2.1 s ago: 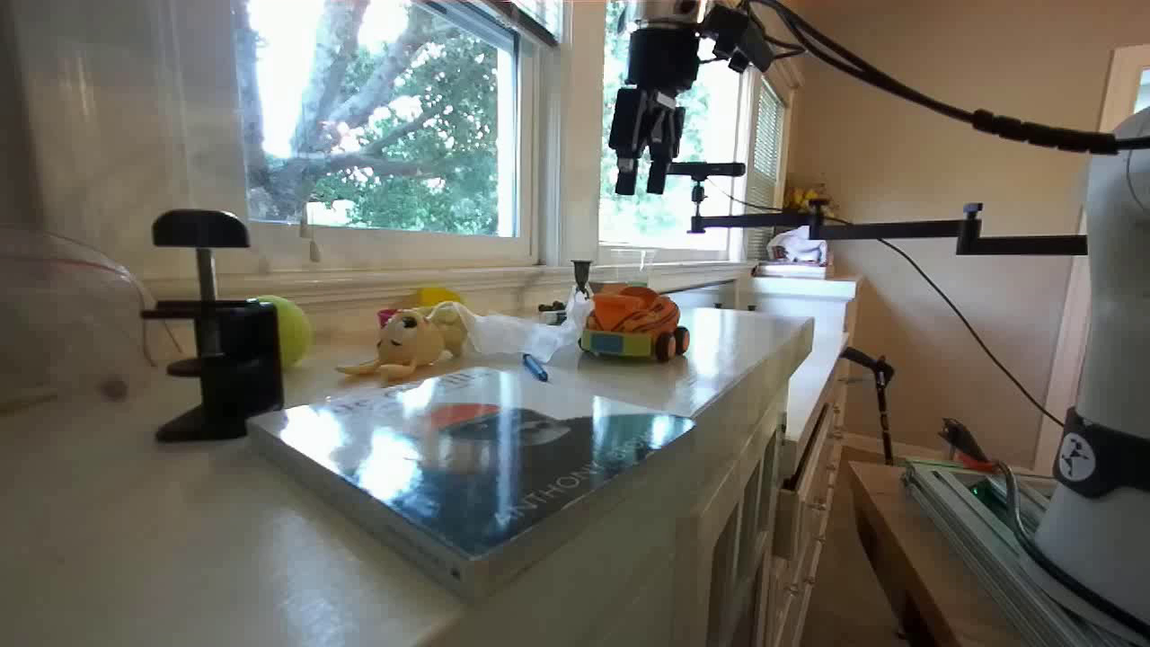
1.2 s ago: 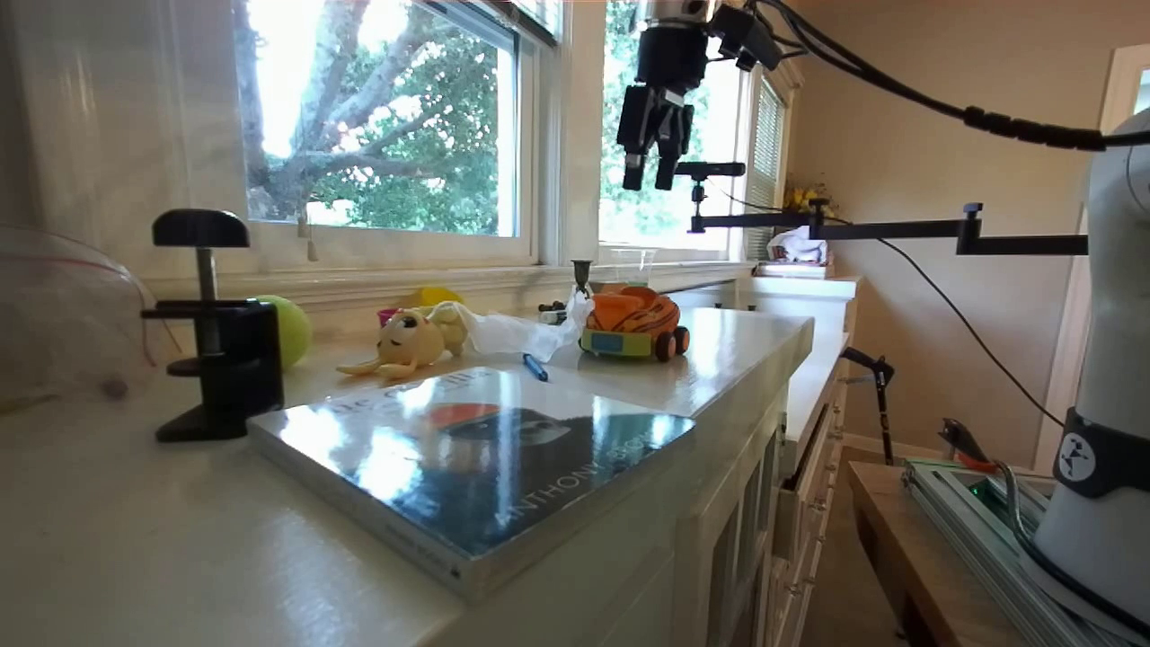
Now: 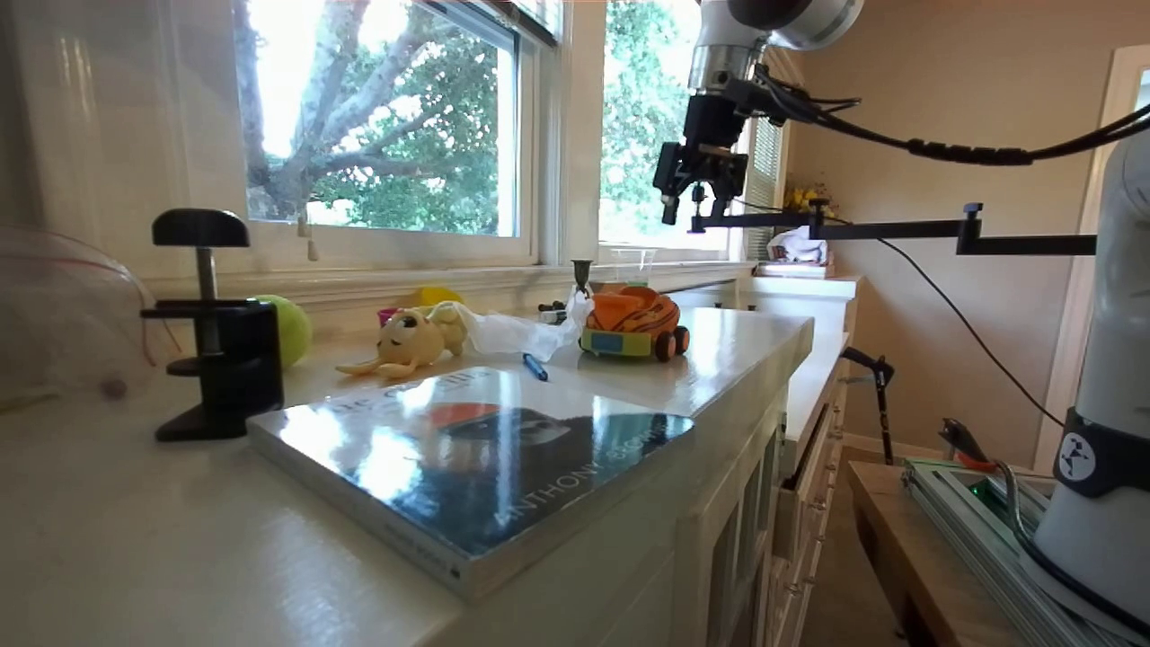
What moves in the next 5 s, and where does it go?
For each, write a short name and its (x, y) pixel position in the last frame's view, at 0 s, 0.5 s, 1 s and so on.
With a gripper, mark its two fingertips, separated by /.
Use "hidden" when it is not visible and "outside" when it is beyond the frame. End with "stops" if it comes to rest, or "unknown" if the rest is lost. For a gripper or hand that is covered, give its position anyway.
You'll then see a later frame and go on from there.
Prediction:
gripper: (710, 225)/(668, 225) (703, 250)/(655, 248) (702, 260)/(647, 253) (705, 262)/(649, 256) (707, 288)/(649, 283) (688, 299)/(632, 294) (685, 308)/(628, 304) (679, 315)/(634, 312) (663, 322)/(642, 321) (660, 320)/(641, 318) (653, 281)/(634, 279)

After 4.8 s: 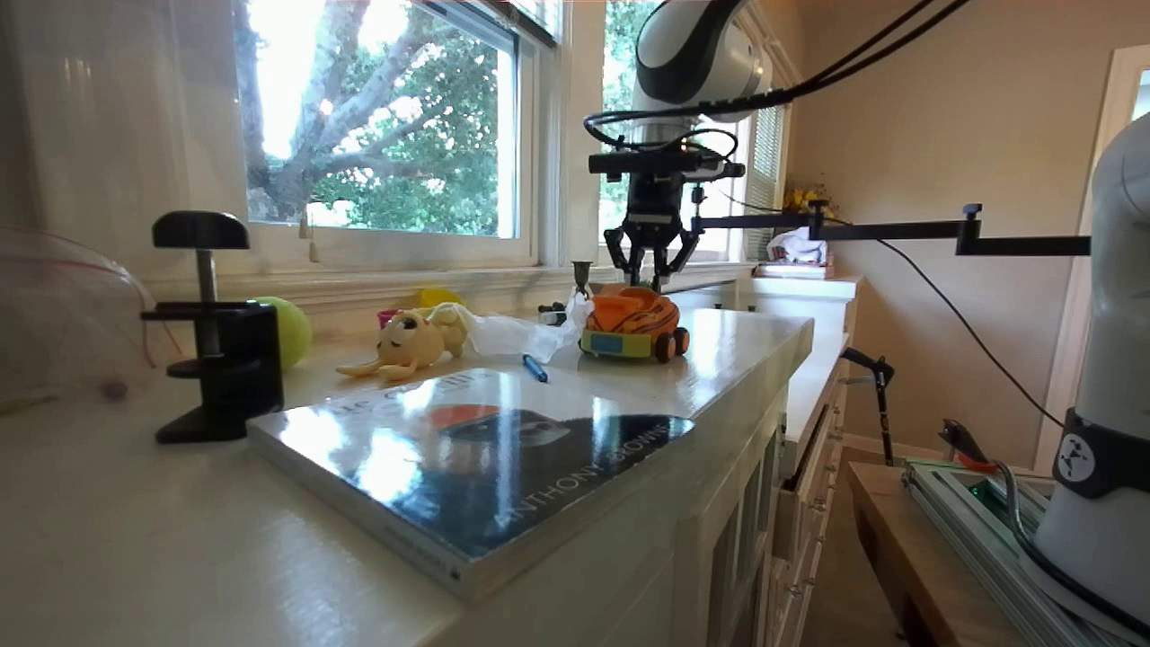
small green block: (645, 289) (647, 247) (663, 218) (674, 198) (674, 198) (680, 199) (689, 197) (683, 196) (692, 190) (701, 185) (707, 181)
gripper: (654, 301)/(636, 299) (654, 252)/(636, 250) (674, 218)/(656, 215) (682, 207)/(664, 204) (682, 207)/(664, 205) (686, 210)/(669, 207) (697, 205)/(681, 203) (688, 204)/(673, 203) (684, 204)/(670, 204) (716, 189)/(703, 189) (715, 186)/(703, 186)

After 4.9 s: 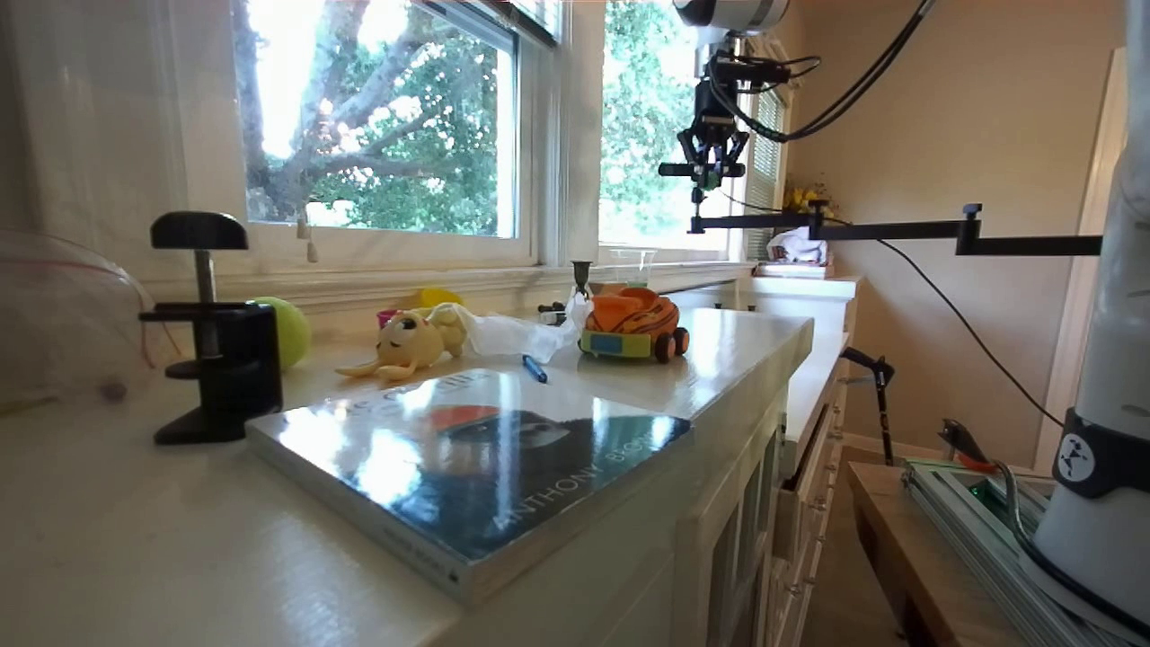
small green block: (708, 180) (700, 187) (673, 199) (653, 205) (644, 211) (644, 212) (645, 212) hidden hidden hidden hidden
gripper: (715, 186)/(703, 186) (711, 189)/(699, 189) (678, 206)/(666, 207) (660, 210)/(648, 211) (650, 216)/(638, 217) (647, 217)/(636, 218) (661, 214)/(645, 215) (698, 202)/(664, 205) (699, 200)/(663, 204) (684, 197)/(648, 200) (670, 184)/(633, 183)

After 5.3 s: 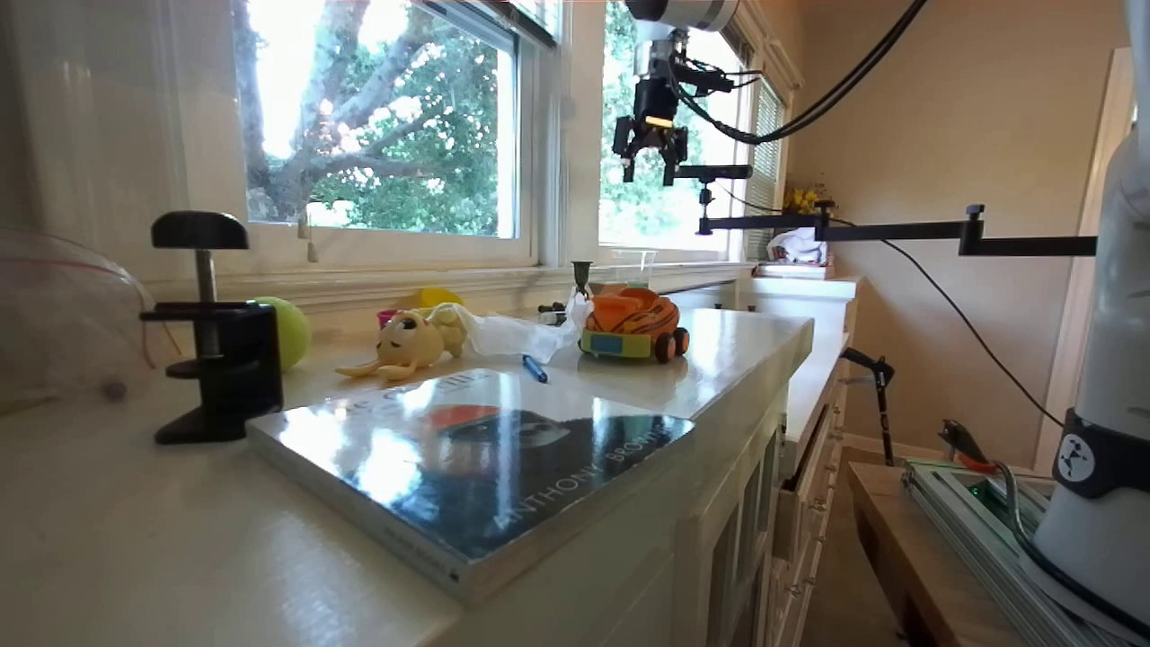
gripper: (665, 184)/(629, 182) (659, 197)/(623, 194) (652, 210)/(618, 205) (644, 221)/(614, 215) (632, 230)/(606, 224) (577, 269)/(549, 267) (572, 276)/(545, 276) stops

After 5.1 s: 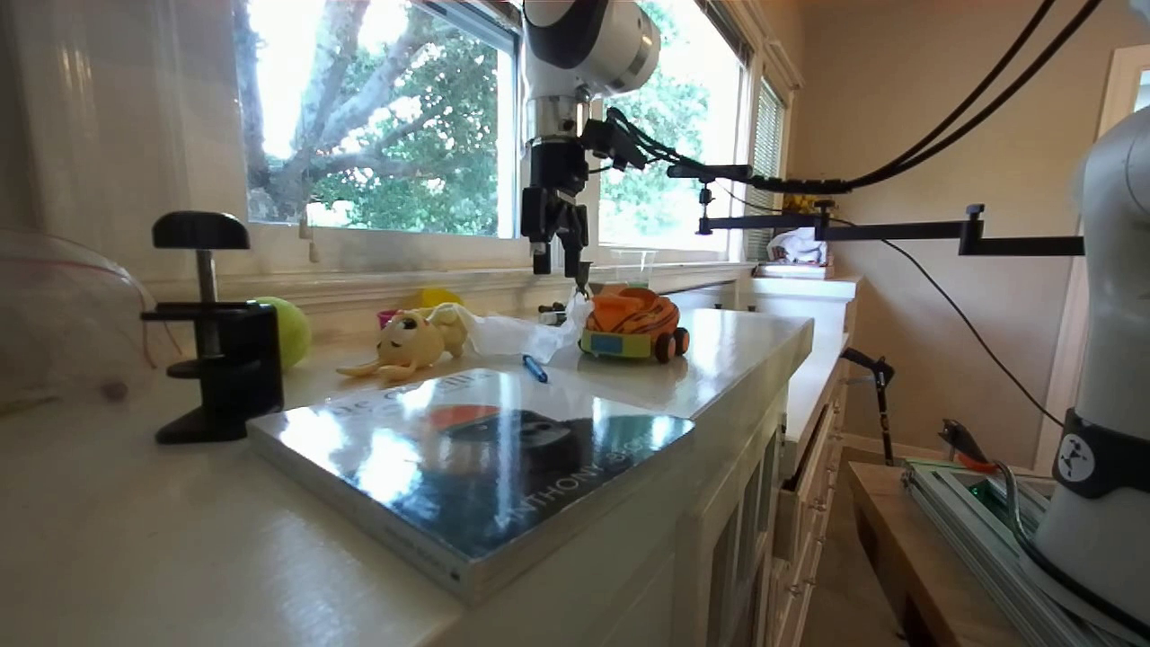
gripper: (572, 276)/(545, 276) (572, 276)/(545, 276) (568, 285)/(545, 285) (545, 284)/(528, 285) (517, 278)/(501, 280) (510, 278)/(493, 278) (502, 281)/(486, 280) (516, 284)/(502, 282) (528, 259)/(512, 258) (573, 244)/(558, 251) (594, 239)/(576, 246)

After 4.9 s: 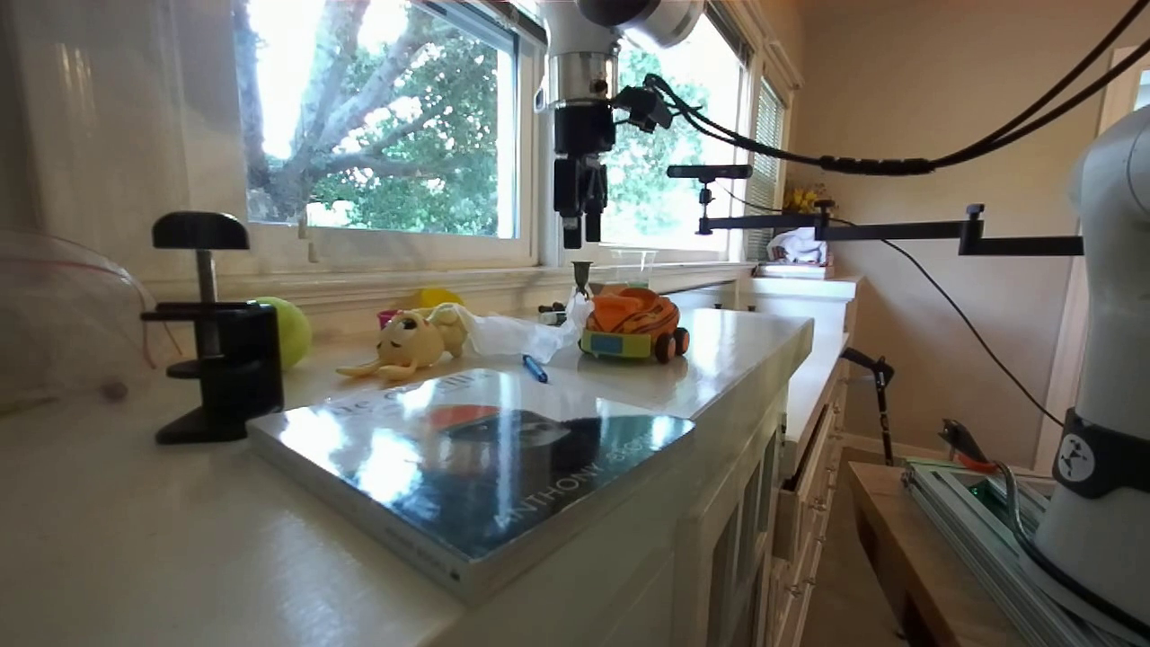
gripper: (593, 240)/(574, 248) (609, 231)/(592, 234) (634, 249)/(617, 249) (652, 266)/(638, 266) (660, 276)/(653, 278) (671, 280)/(666, 286) (670, 289)/(663, 298) (671, 297)/(664, 306) (666, 307)/(658, 317) (654, 311)/(645, 319) (644, 316)/(635, 321)

